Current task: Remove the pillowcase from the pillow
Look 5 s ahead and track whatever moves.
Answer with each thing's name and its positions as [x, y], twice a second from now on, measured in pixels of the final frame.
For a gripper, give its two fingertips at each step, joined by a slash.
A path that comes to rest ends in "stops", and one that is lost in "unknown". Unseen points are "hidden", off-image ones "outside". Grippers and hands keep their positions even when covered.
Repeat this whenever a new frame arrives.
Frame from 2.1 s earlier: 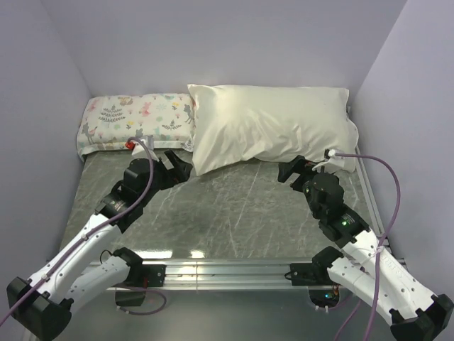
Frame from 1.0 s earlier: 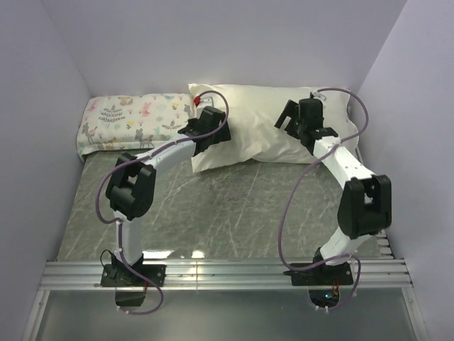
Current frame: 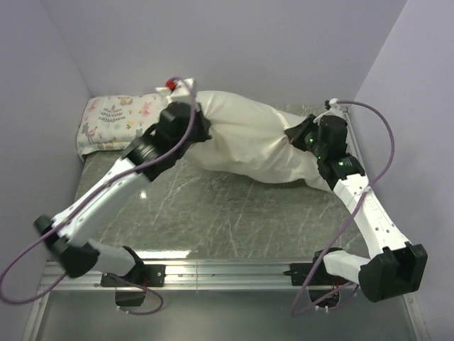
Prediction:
cream satin pillowcase: [260, 141] [210, 175] [196, 180] [197, 180] [197, 180] [197, 180] [197, 181] [197, 181] [197, 182] [193, 182] [188, 182]
white pillow: [262, 140] [215, 174] [201, 179] [201, 178] [201, 178] [201, 179] [201, 180] [201, 180] [200, 180] [198, 181] [196, 182]
robot's left gripper: [208, 121]/[208, 121] [154, 152]/[177, 144] [186, 154]/[209, 148] [213, 156]/[236, 155] [226, 165]/[249, 167] [230, 168]/[252, 172] [251, 174]/[275, 181] [243, 175]/[267, 176] [246, 175]/[254, 175] [235, 178]/[235, 178] [228, 181]/[228, 181]
robot's right gripper: [288, 131]/[288, 131] [220, 176]/[220, 176] [215, 183]/[224, 181] [279, 161]/[295, 168] [273, 157]/[285, 166] [279, 151]/[279, 151] [256, 158]/[256, 158] [247, 159]/[247, 159] [247, 159]/[247, 159] [254, 160]/[266, 163] [266, 193]/[279, 197]

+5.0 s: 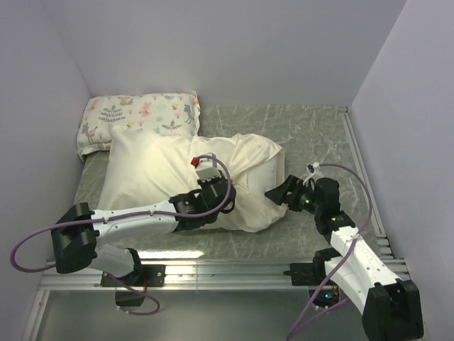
cream satin pillowcase: [188, 182] [189, 182] [189, 181] [195, 174] [202, 165] [202, 164] [200, 162] [190, 172] [182, 183] [183, 190] [181, 190]
white pillow: [196, 182] [196, 182] [196, 181] [202, 173] [208, 163] [209, 161] [215, 157] [204, 172] [195, 188] [195, 194] [195, 193]
robot's left gripper: [228, 181]/[228, 181] [231, 182]/[231, 182] [235, 183]/[235, 183] [244, 167]/[267, 169] [232, 187]/[259, 191] [227, 180]/[227, 180] [188, 174]/[188, 174] [181, 173]/[182, 173] [185, 179]/[192, 178] [231, 142]/[257, 147] [239, 148]/[246, 150]
robot's right gripper: [266, 193]/[279, 197] [259, 193]/[271, 194] [260, 190]/[261, 190] [265, 162]/[265, 162] [262, 146]/[262, 146] [264, 145]/[264, 145] [281, 134]/[281, 134] [267, 161]/[267, 161] [255, 209]/[255, 209] [255, 212]/[255, 212] [257, 206]/[257, 206]

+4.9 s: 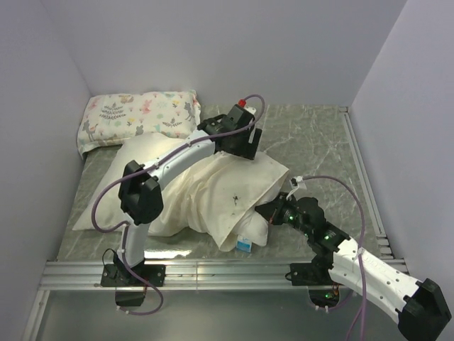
cream satin pillowcase: [181, 190] [182, 189] [182, 190] [178, 190] [172, 189] [183, 194] [195, 184] [196, 182] [196, 180] [180, 172] [145, 162]
white pillow: [194, 194] [195, 192] [196, 192] [194, 193] [193, 190] [203, 190] [214, 177] [216, 173] [216, 171] [213, 162] [192, 160]
robot's left gripper: [233, 151]/[253, 157] [226, 138]/[226, 138] [230, 138]/[250, 144] [237, 151]/[238, 151] [205, 132]/[205, 132] [202, 135]/[202, 135] [199, 117]/[222, 120] [202, 148]/[230, 152] [187, 183]/[212, 181] [176, 175]/[176, 175] [147, 123]/[147, 123]
robot's right gripper: [257, 208]/[257, 208] [261, 200]/[261, 200] [260, 202]/[260, 202] [259, 201]/[259, 201] [268, 192]/[268, 192] [277, 177]/[277, 177] [279, 153]/[279, 153] [281, 138]/[281, 138] [283, 139]/[283, 139] [288, 134]/[288, 134] [282, 145]/[282, 145]

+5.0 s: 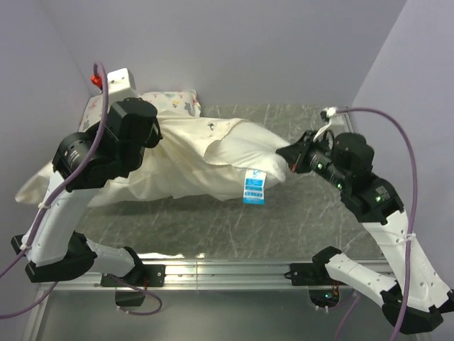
cream satin pillowcase: [142, 161] [160, 153] [186, 154] [195, 156] [197, 158] [220, 157] [230, 150] [226, 148] [224, 145] stops
white pillow: [190, 161] [181, 170] [193, 171] [204, 170] [208, 170] [227, 165] [237, 158] stops
robot's left gripper: [147, 122]/[147, 122] [184, 127]/[185, 127] [227, 140]/[228, 140] [236, 138]/[253, 145] [235, 132]/[255, 138] [228, 100]/[253, 106] [230, 193]/[250, 207] [239, 204]/[261, 219] [245, 206]/[267, 220] [246, 205]/[255, 209] [241, 196]/[241, 196]
robot's right gripper: [279, 150]/[279, 150] [232, 219]/[232, 219] [228, 221]/[228, 221] [259, 205]/[266, 205] [278, 185]/[297, 193] [280, 182]/[298, 187] [266, 203]/[282, 207] [270, 198]/[270, 198] [259, 187]/[259, 187] [256, 182]/[256, 182] [262, 183]/[276, 184]

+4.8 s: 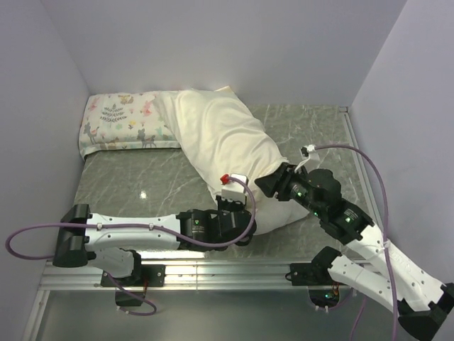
cream satin pillowcase: [221, 143] [226, 140] [226, 137] [220, 128] [226, 135] [230, 138] [233, 142] [236, 148] [236, 148] [237, 142] [226, 142]
white pillow: [238, 158] [239, 154] [240, 151] [246, 148] [249, 158] [253, 164] [256, 167] [257, 168] [257, 167] [259, 162] [249, 154]
robot's left gripper: [242, 201]/[242, 201] [248, 187]/[248, 187] [245, 180]/[246, 180] [202, 148]/[203, 148] [226, 179]/[226, 179] [234, 171]/[234, 171] [249, 130]/[274, 135] [243, 125]/[265, 134] [254, 126]/[270, 136] [254, 116]/[254, 116] [231, 80]/[231, 80]
robot's right gripper: [256, 179]/[267, 180] [260, 208]/[277, 207] [272, 200]/[272, 200] [294, 180]/[294, 180] [287, 174]/[305, 178] [260, 187]/[277, 187] [263, 194]/[263, 194] [262, 194]/[262, 194] [262, 194]/[262, 194] [267, 189]/[267, 189] [290, 169]/[290, 169]

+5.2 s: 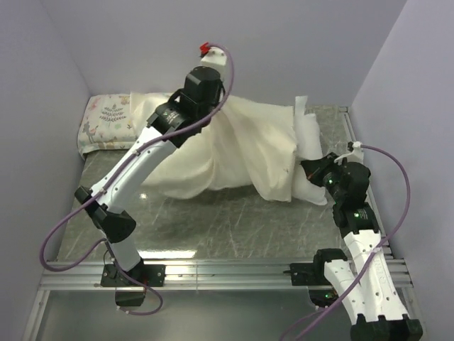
cream satin pillowcase: [216, 146] [201, 170] [193, 186] [191, 191] [186, 195] [179, 185] [182, 188] [183, 189] [191, 190] [204, 202] [199, 221]
white pillow: [241, 151] [238, 170] [236, 182] [234, 185] [233, 185] [231, 180] [234, 183] [233, 184] [233, 187] [237, 200] [231, 217]
robot's left gripper: [207, 87]/[207, 87] [153, 138]/[153, 138] [169, 138]/[179, 136] [218, 138]/[244, 143] [229, 165]/[229, 165] [191, 156]/[196, 155] [215, 171]/[242, 179] [190, 217]/[217, 222] [201, 221]/[201, 221] [211, 175]/[211, 175] [195, 156]/[198, 156]
robot's right gripper: [305, 162]/[305, 162] [300, 176]/[300, 176] [286, 167]/[301, 169] [268, 175]/[286, 176] [277, 176]/[277, 176] [285, 171]/[285, 171] [277, 174]/[294, 176] [267, 187]/[288, 185] [273, 196]/[274, 196] [288, 148]/[291, 148] [258, 167]/[266, 167]

